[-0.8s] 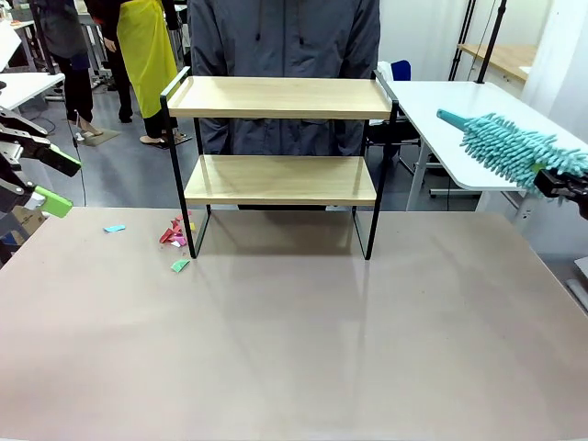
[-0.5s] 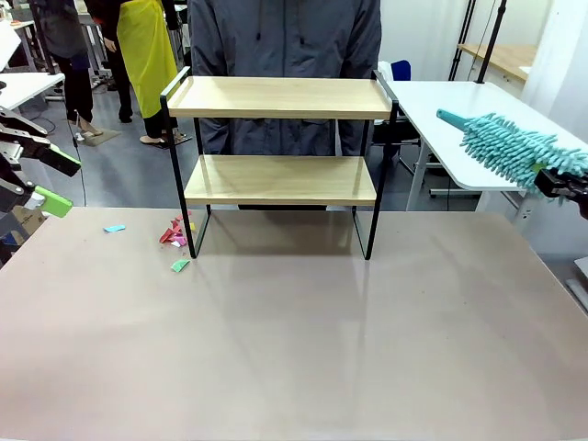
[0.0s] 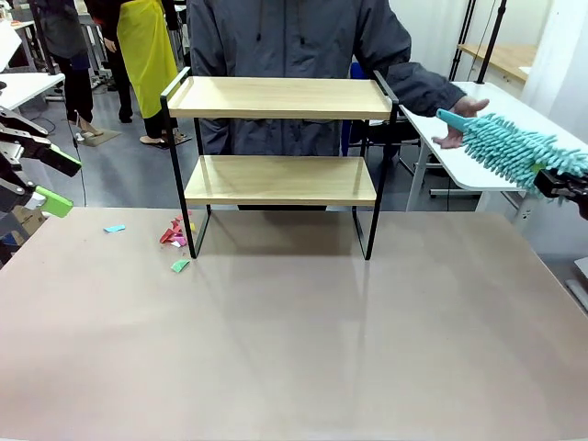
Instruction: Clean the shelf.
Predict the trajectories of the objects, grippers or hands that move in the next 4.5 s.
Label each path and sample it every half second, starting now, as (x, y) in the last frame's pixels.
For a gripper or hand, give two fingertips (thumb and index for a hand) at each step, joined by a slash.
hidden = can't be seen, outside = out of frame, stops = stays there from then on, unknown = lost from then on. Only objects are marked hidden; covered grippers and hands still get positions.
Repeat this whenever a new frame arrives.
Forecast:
teal microfiber duster: (517, 152) (516, 151) (515, 149) (513, 148) (512, 146) (517, 147) (513, 146) (487, 154) hidden hidden
human hand: (488, 101)/(466, 141) (483, 113)/(456, 137) (482, 111)/(454, 136) (481, 110)/(453, 134) (480, 108)/(452, 133) (486, 110)/(459, 134) (480, 113)/(455, 137) (443, 139)/(427, 157) outside outside
robot's right gripper: (541, 165)/(535, 165) (541, 164)/(535, 164) (546, 165)/(530, 165) (559, 161)/(527, 161) outside outside stops

